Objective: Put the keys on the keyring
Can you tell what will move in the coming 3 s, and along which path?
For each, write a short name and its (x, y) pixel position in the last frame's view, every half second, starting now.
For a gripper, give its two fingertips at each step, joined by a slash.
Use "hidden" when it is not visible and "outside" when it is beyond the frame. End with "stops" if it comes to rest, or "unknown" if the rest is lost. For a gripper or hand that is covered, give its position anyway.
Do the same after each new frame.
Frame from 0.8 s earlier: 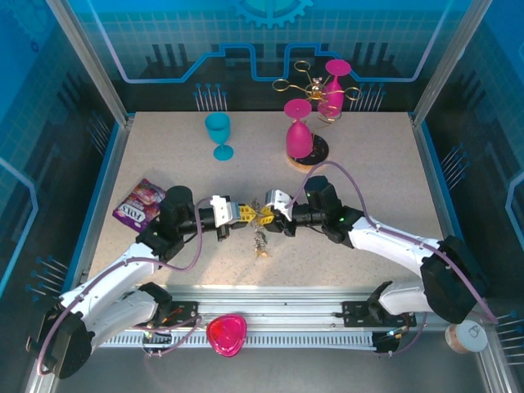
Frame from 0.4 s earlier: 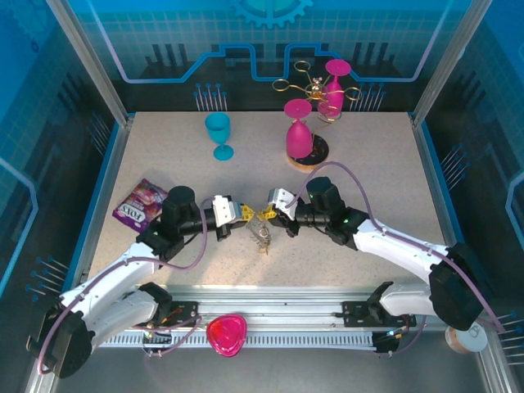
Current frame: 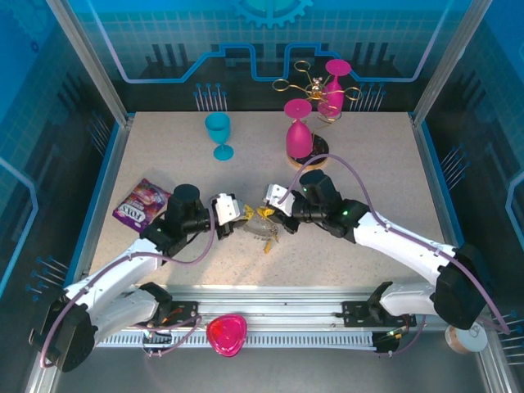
metal keyring disc with keys: (260, 226) (258, 214) (214, 217) (244, 217) (256, 218) stops
robot's left gripper: (253, 213)/(253, 213) (226, 186)/(244, 216) (166, 176)/(201, 184) (162, 181)/(195, 182) (161, 186)/(192, 185) (168, 188)/(197, 187) (169, 185)/(197, 184)
robot's right gripper: (266, 211)/(266, 211) (257, 199)/(257, 199) (230, 202)/(230, 202) (293, 218)/(294, 214) (338, 190)/(356, 179) (339, 193)/(360, 188) (336, 184)/(361, 179)

